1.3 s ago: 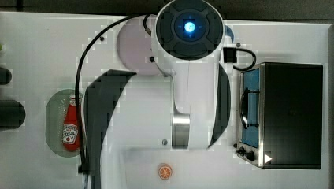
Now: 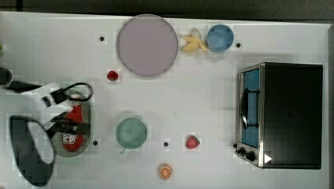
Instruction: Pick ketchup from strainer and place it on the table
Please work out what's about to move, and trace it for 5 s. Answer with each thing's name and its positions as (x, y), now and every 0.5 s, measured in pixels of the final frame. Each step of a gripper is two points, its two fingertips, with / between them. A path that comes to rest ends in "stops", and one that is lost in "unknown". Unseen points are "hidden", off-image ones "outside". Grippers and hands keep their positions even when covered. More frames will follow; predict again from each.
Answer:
red ketchup bottle: (73, 124) (73, 124) (73, 124) (73, 124) (74, 122) (71, 120) (55, 119) (36, 114) (82, 75) hidden hidden
gripper: (83, 127)/(52, 120) (49, 133)/(19, 133) (69, 133)/(43, 132) (80, 136)/(57, 134) (83, 131)/(63, 129) (79, 130)/(64, 128) (65, 135)/(49, 132) (37, 128)/(17, 123) (77, 87)/(57, 78) (163, 70)/(146, 60) (205, 86)/(189, 76)

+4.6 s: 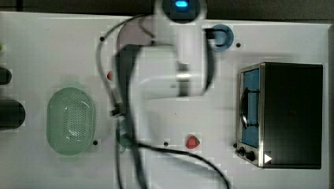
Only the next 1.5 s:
gripper: (183, 72)/(166, 62) (204, 88)/(188, 79) (185, 102)/(170, 95) (182, 103)/(167, 95)

